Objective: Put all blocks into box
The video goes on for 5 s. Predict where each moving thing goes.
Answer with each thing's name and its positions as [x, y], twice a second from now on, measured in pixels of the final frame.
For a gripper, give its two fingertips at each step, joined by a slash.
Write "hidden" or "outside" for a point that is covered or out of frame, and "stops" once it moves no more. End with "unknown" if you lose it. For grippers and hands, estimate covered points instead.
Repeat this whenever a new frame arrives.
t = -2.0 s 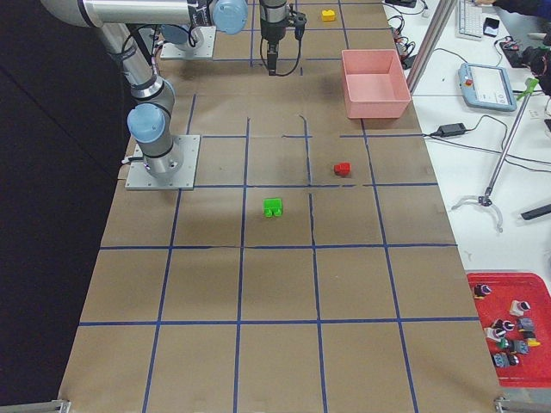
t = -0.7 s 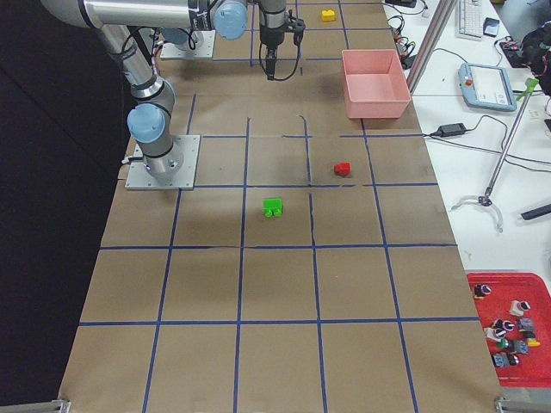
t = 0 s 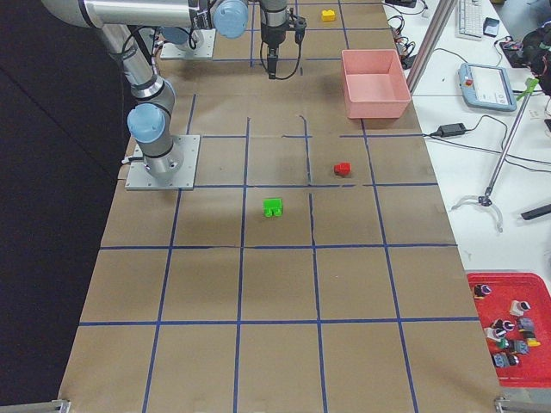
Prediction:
robot's left gripper: outside outside outside outside outside outside/[274, 2] [277, 9]/[278, 17] [279, 19]/[280, 27] [280, 21]/[281, 29] [283, 19]/[284, 27] [285, 20]/[285, 27]
robot's right gripper: [275, 61]/[273, 79] [275, 61]/[273, 79] [275, 62]/[273, 80] [278, 64]/[275, 83] [288, 78]/[284, 98] [288, 104]/[278, 125] [305, 136]/[302, 158] [296, 165]/[298, 187] [289, 183]/[291, 205] [280, 188]/[282, 210] [277, 196]/[277, 218]

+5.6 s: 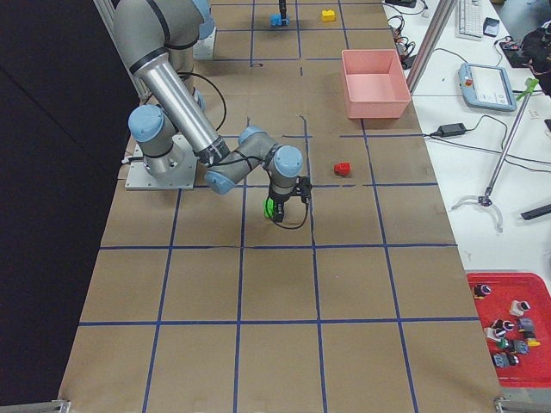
green block: [273, 207] [272, 207] [287, 196] [312, 180] [336, 164] hidden hidden hidden hidden hidden [379, 77]
blue block: [279, 21] [290, 5] [306, 9] [325, 23] [344, 36] [353, 49] [354, 61] [355, 72] stops
robot's left gripper: [285, 21]/[286, 26] [295, 9]/[295, 15] outside outside [358, 27]/[361, 34] [361, 54]/[363, 62] [363, 48]/[367, 59] [363, 14]/[368, 25] outside/[360, 1] outside outside
robot's right gripper: [275, 198]/[275, 220] [273, 199]/[273, 218] [273, 202]/[273, 217] [287, 195]/[288, 211] [329, 170]/[333, 186] [369, 120]/[377, 134] [381, 76]/[388, 91] [374, 53]/[381, 66] [376, 49]/[384, 61] [374, 45]/[386, 63] [376, 58]/[386, 77]

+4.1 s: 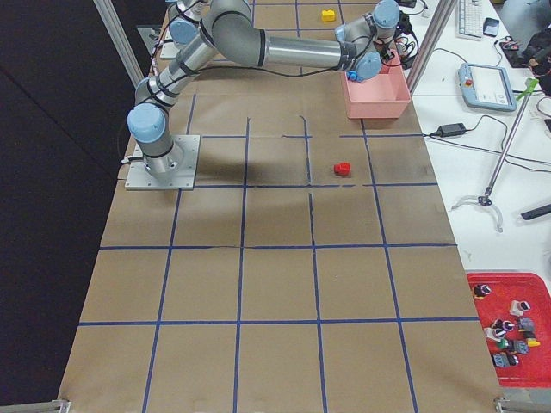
red block: [343, 169] [343, 169] [343, 169] [343, 169] [343, 169] [343, 169] [343, 169] [343, 166] [344, 160] [344, 157] hidden
robot's left gripper: outside outside outside [333, 6]/[333, 14] [334, 9]/[334, 17] [331, 10]/[331, 18] [328, 13]/[329, 21] [326, 15]/[326, 23] [327, 15]/[327, 22] [329, 12]/[330, 18] outside
robot's right gripper: [376, 48]/[384, 61] [375, 46]/[386, 63] [375, 63]/[385, 82] [361, 103]/[369, 122] [348, 138]/[354, 157] [346, 154]/[350, 173] [343, 161]/[347, 179] [344, 166]/[346, 177] [343, 164]/[344, 171] [352, 149]/[354, 156] [367, 116]/[369, 124]

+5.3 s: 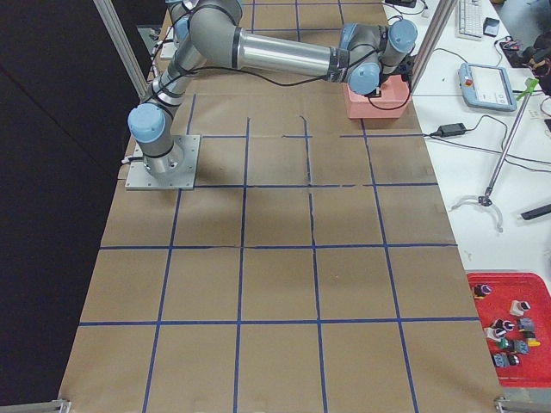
yellow block: hidden [368, 2] [371, 16] hidden hidden hidden hidden [365, 85] stops
robot's left gripper: outside outside/[367, 2] [371, 16]/[375, 22] [373, 31]/[377, 37] [371, 41]/[377, 47] [372, 56]/[380, 63] [375, 43]/[383, 53] [365, 12]/[368, 24] outside/[333, 8] outside/[314, 2] outside
robot's right gripper: [367, 88]/[368, 97] [372, 64]/[373, 73] [375, 56]/[377, 74] [376, 54]/[378, 77] [376, 56]/[378, 78] [384, 74]/[386, 97] [382, 102]/[386, 123] [358, 87]/[363, 105] [321, 77]/[325, 94] [311, 75]/[315, 91] [301, 65]/[305, 80]

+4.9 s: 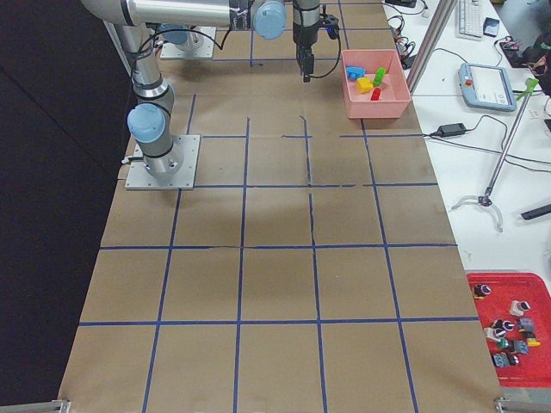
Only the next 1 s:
robot's right gripper: [302, 66]/[306, 82] [295, 58]/[299, 73] [297, 57]/[301, 72]

